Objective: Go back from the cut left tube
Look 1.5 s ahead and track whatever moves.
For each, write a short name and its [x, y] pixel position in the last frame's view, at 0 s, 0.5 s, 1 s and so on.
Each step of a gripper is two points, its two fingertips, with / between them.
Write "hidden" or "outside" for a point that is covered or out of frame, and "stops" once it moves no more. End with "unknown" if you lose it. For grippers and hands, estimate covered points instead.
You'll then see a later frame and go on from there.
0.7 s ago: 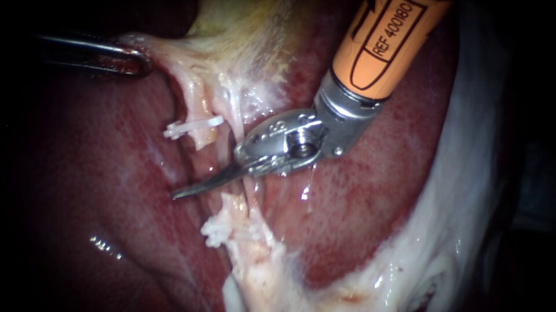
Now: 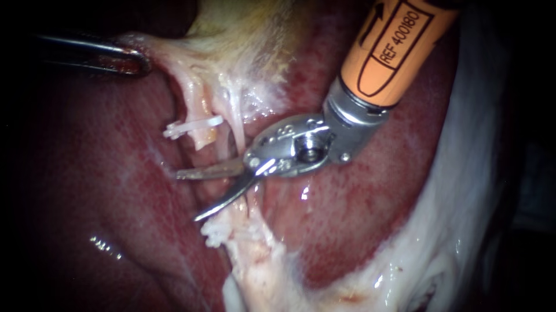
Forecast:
yellowish gallbladder with clipped duct: [228, 54] [228, 54] [232, 56] [254, 66]
left gripper (forceps): [148, 59]/[145, 69] [148, 59]/[145, 69] [156, 62]/[152, 73] [190, 88]/[185, 99]
right gripper (scissors): [173, 176]/[195, 219] [301, 166]/[308, 222] [357, 142]/[361, 198] [358, 143]/[361, 198]

